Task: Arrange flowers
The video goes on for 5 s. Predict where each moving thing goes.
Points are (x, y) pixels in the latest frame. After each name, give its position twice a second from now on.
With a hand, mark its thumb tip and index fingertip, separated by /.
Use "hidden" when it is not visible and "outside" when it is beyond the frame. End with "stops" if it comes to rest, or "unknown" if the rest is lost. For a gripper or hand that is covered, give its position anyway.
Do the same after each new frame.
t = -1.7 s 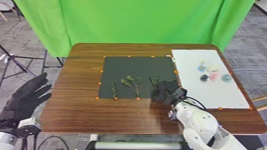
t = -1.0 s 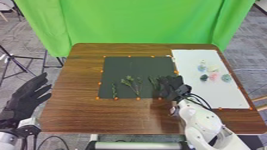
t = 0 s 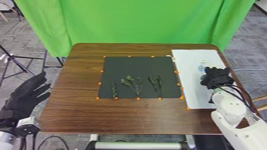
dark blue flower: hidden hidden hidden (127, 63) hidden hidden hidden hidden (106, 93) stops
left hand: (50, 94)/(45, 73) (45, 92)/(41, 70) (41, 89)/(36, 67) (37, 85)/(32, 63) (43, 83)/(38, 62) (47, 83)/(44, 62) (49, 84)/(46, 62) (50, 84)/(47, 63) (50, 84)/(47, 63) (48, 86)/(45, 65) (45, 88)/(42, 67)
right hand: (202, 82)/(205, 73) (190, 79)/(193, 71) (179, 76)/(181, 68) (127, 68)/(124, 60) (101, 86)/(95, 77) (101, 91)/(95, 82) (101, 94)/(95, 85) (102, 95)/(97, 85) (103, 94)/(101, 82) (115, 83)/(113, 68) (129, 69)/(127, 52)

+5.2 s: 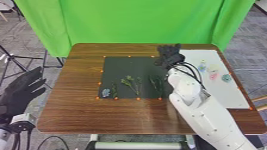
pink flower: (214, 76) hidden hidden hidden (209, 75) (188, 66) (147, 61) (120, 63) (117, 68) (114, 73) (113, 76)
left hand: (45, 89)/(41, 68) (45, 91)/(40, 70) (44, 92)/(39, 70) (44, 92)/(39, 70) (44, 92)/(39, 70) (44, 92)/(39, 70) (45, 92)/(41, 70) (48, 90)/(44, 69) (50, 88)/(47, 67) (53, 86)/(49, 65) (54, 85)/(51, 63)
right hand: (155, 64)/(159, 48) (202, 68)/(212, 56) (207, 76)/(216, 65) (209, 76)/(214, 68) (208, 76)/(212, 68) (188, 68)/(190, 60) (148, 64)/(149, 56) (121, 66)/(119, 58) (118, 71)/(116, 62) (114, 75)/(112, 66) (113, 78)/(110, 67)

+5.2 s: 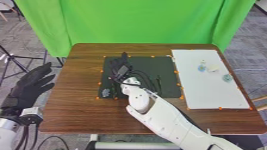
teal round flower: (227, 78) (227, 78) (227, 78) hidden hidden hidden (143, 61) hidden hidden hidden hidden
left hand: (54, 85)/(51, 63) (52, 87)/(48, 65) (49, 91)/(44, 70) (50, 90)/(45, 69) (50, 89)/(45, 69) (51, 89)/(46, 69) (51, 89)/(47, 69) (52, 90)/(48, 69) stops
right hand: (113, 78)/(110, 66) (108, 72)/(107, 58) (176, 56)/(183, 40) (206, 70)/(216, 58) (222, 78)/(229, 70) (200, 75)/(203, 68) (159, 67)/(159, 60) (138, 67)/(137, 59) (131, 72)/(128, 64) (124, 78)/(120, 68) (123, 78)/(121, 69)

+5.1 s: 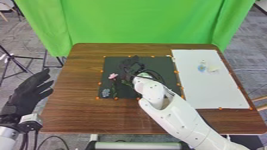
light blue flower with yellow centre: (202, 68) (202, 68) (202, 68) hidden hidden hidden (200, 70) (188, 66) (161, 62) (144, 69) (141, 73)
right hand: (123, 78)/(121, 69) (120, 78)/(122, 67) (118, 78)/(123, 65) (162, 62)/(168, 48) (191, 60)/(197, 49) (197, 68)/(203, 58) (198, 71)/(200, 63) (186, 65)/(188, 58) (161, 62)/(161, 55) (143, 69)/(142, 60) (141, 71)/(139, 62)

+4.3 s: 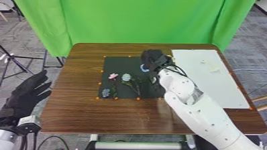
light blue flower with yellow centre: (145, 68) (142, 71) (139, 75) (136, 78) stops
large white flower: (214, 68) (214, 68) (214, 68) (214, 68) (214, 68) hidden hidden hidden hidden (155, 67) (154, 68)
right hand: (144, 67)/(143, 60) (142, 70)/(140, 62) (139, 73)/(137, 64) (140, 73)/(138, 63) (161, 64)/(164, 52) (200, 64)/(207, 52) (204, 72)/(209, 64) (186, 72)/(188, 63) (167, 71)/(168, 62) (158, 72)/(156, 63) (157, 72)/(156, 63)

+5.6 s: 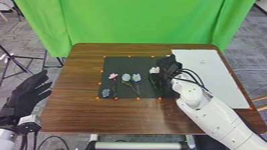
small white flower: (203, 62) (203, 62) hidden hidden hidden hidden hidden (166, 83) (167, 84) stops
left hand: (51, 92)/(47, 71) (51, 92)/(47, 71) (51, 92)/(47, 71) (52, 92)/(47, 71) (52, 92)/(47, 71) (52, 91)/(47, 71) (52, 91)/(47, 70) (52, 91)/(48, 70) (52, 91)/(47, 70) (54, 89)/(48, 68) (59, 85)/(51, 63)
right hand: (159, 74)/(158, 64) (158, 75)/(159, 62) (181, 58)/(187, 45) (191, 64)/(196, 54) (195, 66)/(199, 59) (187, 70)/(187, 62) (174, 78)/(173, 70) (164, 85)/(164, 77) (166, 86)/(165, 79) (168, 85)/(168, 77) (174, 81)/(179, 67)

